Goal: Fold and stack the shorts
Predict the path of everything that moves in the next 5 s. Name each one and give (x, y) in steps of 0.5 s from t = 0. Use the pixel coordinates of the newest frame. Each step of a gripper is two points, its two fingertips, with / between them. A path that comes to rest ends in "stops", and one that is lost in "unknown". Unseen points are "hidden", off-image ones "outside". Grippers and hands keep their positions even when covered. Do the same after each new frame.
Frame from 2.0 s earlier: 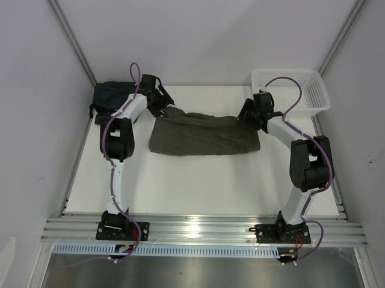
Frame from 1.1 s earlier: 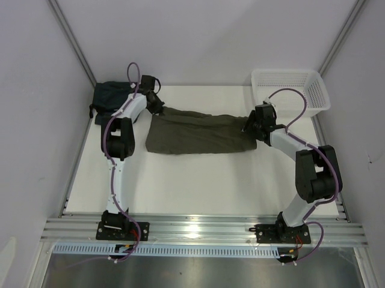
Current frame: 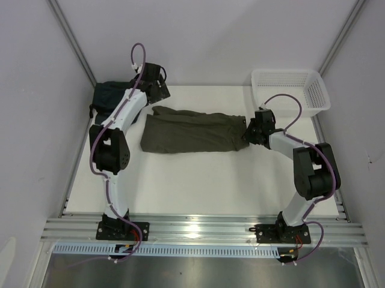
olive green shorts: (193, 131) (185, 139) (186, 139) (187, 139) (187, 139) (185, 138) (185, 138) (189, 135) (192, 135) stops
robot's left gripper: (148, 104)/(164, 97) (167, 123)/(183, 120) (171, 128)/(188, 125) (167, 135)/(184, 132) (165, 132)/(181, 128) (163, 125)/(178, 119) (169, 119)/(181, 111) (175, 114)/(186, 106) (164, 105)/(178, 97) (182, 143)/(199, 141) (192, 151)/(209, 153)
robot's right gripper: (243, 138)/(244, 138) (215, 169)/(227, 171) (228, 155)/(239, 157) (222, 149)/(225, 150) (227, 144)/(227, 144) (227, 144)/(227, 144) (229, 144)/(230, 144) (227, 146)/(228, 146) (223, 139)/(236, 146) (232, 163)/(244, 172) (231, 162)/(242, 172)

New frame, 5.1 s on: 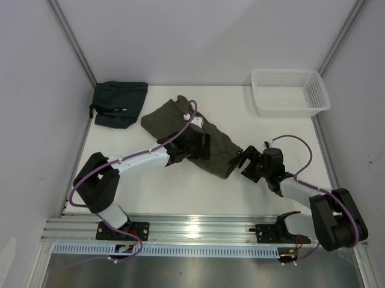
olive green shorts: (192, 137) (191, 137) (191, 137) (191, 138) (206, 142) (221, 145) (228, 146) (222, 143) (213, 140) (204, 139) (207, 147)
robot's left gripper: (192, 152)/(209, 154) (199, 159)/(215, 164) (204, 164)/(220, 170) (207, 165)/(223, 171) (208, 167)/(224, 171) (190, 145)/(206, 145) (184, 157)/(201, 157) (188, 162)/(204, 163) (191, 164)/(207, 164) (186, 157)/(202, 157) (210, 142)/(223, 140)
robot's right gripper: (230, 161)/(242, 171) (228, 153)/(239, 163) (227, 153)/(237, 161) (225, 157)/(231, 163) (233, 162)/(233, 162) (258, 165)/(259, 165) (270, 154)/(270, 154) (256, 141)/(256, 142) (231, 129)/(232, 130) (239, 141)/(240, 141) (244, 156)/(245, 156)

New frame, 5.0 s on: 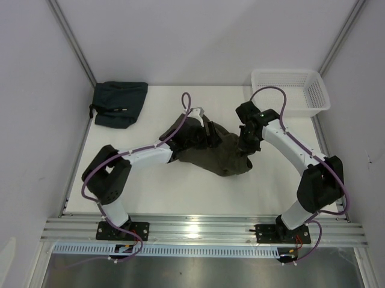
olive green shorts: (208, 147) (206, 146) (205, 146) (205, 146) (211, 153) (211, 151) (216, 149) (218, 153) (214, 156) (210, 156) (209, 157)
robot's left gripper: (207, 142)/(221, 140) (220, 147)/(231, 143) (227, 139)/(237, 133) (229, 140)/(238, 133) (226, 131)/(236, 123) (196, 125)/(207, 118) (184, 142)/(195, 134) (193, 156)/(204, 148) (195, 160)/(206, 152) (195, 160)/(205, 152) (186, 155)/(198, 146)
robot's right gripper: (244, 155)/(244, 155) (240, 154)/(241, 154) (238, 156)/(238, 156) (236, 161)/(236, 161) (240, 169)/(240, 169) (247, 168)/(247, 168) (251, 158)/(252, 158) (247, 149)/(247, 149) (223, 149)/(224, 149) (212, 146)/(213, 146) (212, 146)/(212, 146)

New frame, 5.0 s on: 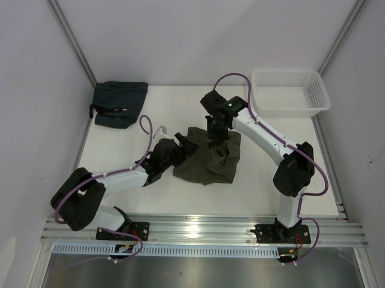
olive green shorts: (209, 157) (207, 157) (204, 156) (202, 156) (199, 155) (197, 155) (197, 155) (197, 155) (197, 155) (198, 152) (200, 150)
robot's left gripper: (186, 155)/(198, 146) (168, 163)/(180, 155) (173, 161)/(184, 153) (174, 160)/(185, 153) (168, 165)/(179, 157) (152, 169)/(164, 161) (154, 155)/(167, 148) (162, 153)/(177, 148) (170, 156)/(170, 156) (169, 162)/(169, 162) (163, 165)/(171, 162)
robot's right gripper: (212, 146)/(212, 146) (210, 146)/(211, 146) (205, 147)/(205, 147) (195, 147)/(196, 147) (191, 148)/(193, 149) (173, 142)/(192, 145) (190, 131)/(201, 134) (187, 139)/(190, 140) (182, 136)/(184, 136) (178, 136)/(182, 138) (178, 123)/(190, 127)

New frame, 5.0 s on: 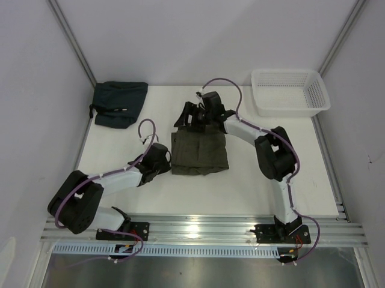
olive green shorts: (200, 150) (200, 150) (200, 150) (201, 149) (204, 145) (201, 141) (197, 139) (197, 139) (195, 141) (192, 142) (189, 142)
robot's left gripper: (164, 165)/(168, 164) (164, 166)/(180, 160) (169, 167)/(183, 161) (175, 163)/(186, 154) (180, 156)/(189, 149) (181, 149)/(181, 149) (175, 148)/(175, 148) (175, 148)/(175, 148) (165, 152)/(179, 146) (167, 166)/(181, 158) (175, 169)/(186, 159)
robot's right gripper: (176, 126)/(188, 129) (196, 134)/(209, 137) (198, 143)/(210, 146) (199, 144)/(212, 147) (202, 147)/(214, 150) (206, 151)/(218, 154) (213, 147)/(225, 151) (213, 147)/(225, 152) (210, 156)/(210, 157) (203, 157)/(203, 157) (198, 156)/(198, 156)

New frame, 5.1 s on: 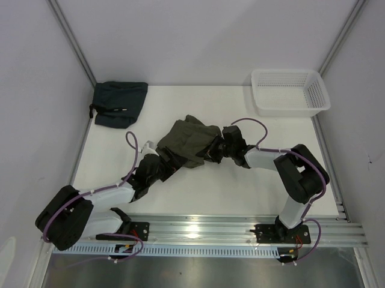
olive green shorts: (189, 142) (188, 142) (188, 143) (187, 144) (188, 146) (188, 146) (194, 148) (202, 150) (200, 151) (199, 151) (200, 142)
robot's left gripper: (175, 169)/(186, 159) (181, 169)/(190, 158) (183, 163)/(190, 151) (183, 169)/(189, 157) (186, 165)/(192, 152) (184, 165)/(190, 152) (177, 167)/(186, 156) (168, 164)/(180, 155) (162, 156)/(176, 147) (167, 156)/(182, 148) (167, 156)/(181, 148)
robot's right gripper: (197, 156)/(197, 156) (196, 154)/(196, 154) (195, 156)/(195, 156) (194, 156)/(194, 156) (194, 159)/(194, 159) (195, 160)/(195, 160) (203, 161)/(204, 161) (214, 160)/(224, 172) (203, 164)/(213, 172) (201, 169)/(204, 172) (210, 161)/(211, 162)

